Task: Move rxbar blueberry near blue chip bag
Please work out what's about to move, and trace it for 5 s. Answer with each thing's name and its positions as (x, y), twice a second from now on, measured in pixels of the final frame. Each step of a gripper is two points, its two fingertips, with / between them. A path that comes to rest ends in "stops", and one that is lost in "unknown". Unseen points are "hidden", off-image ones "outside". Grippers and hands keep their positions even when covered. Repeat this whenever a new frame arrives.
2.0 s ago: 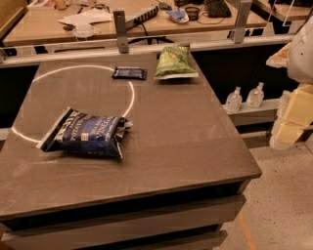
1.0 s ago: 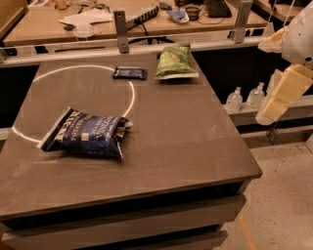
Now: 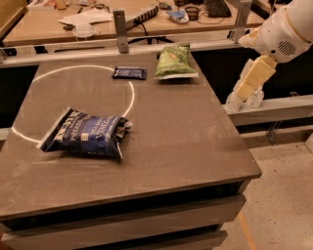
robot gripper: (233, 99)/(240, 41) (217, 95)/(226, 41) (193, 85)/(202, 39) (178, 81)/(188, 39) (162, 77)/(174, 39) (152, 78)/(161, 40) (145, 81)/(153, 45) (142, 81)/(151, 46) (137, 84)/(147, 49) (133, 87)/(144, 53) (129, 86)/(143, 54)

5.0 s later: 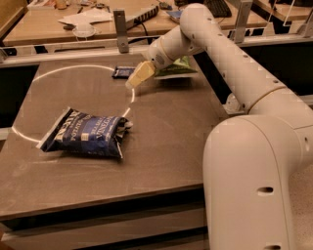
dark blue rxbar blueberry bar: (130, 73) (129, 74) (126, 75) stops
robot gripper: (129, 86)/(143, 54) (129, 83)/(142, 57) (129, 80)/(135, 66) (132, 78)/(132, 74) (137, 78)/(137, 74) (142, 78)/(141, 74) (143, 78)/(143, 74) (140, 79)/(143, 71) (132, 83)/(146, 61) (127, 90)/(154, 52) (111, 88)/(143, 54)

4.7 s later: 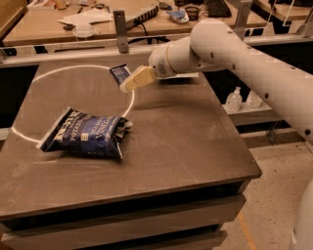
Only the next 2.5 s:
robot gripper: (122, 89)/(151, 51) (105, 87)/(140, 56) (103, 81)/(132, 62) (110, 73)/(124, 67) (115, 71)/(121, 68) (118, 69)/(120, 67)

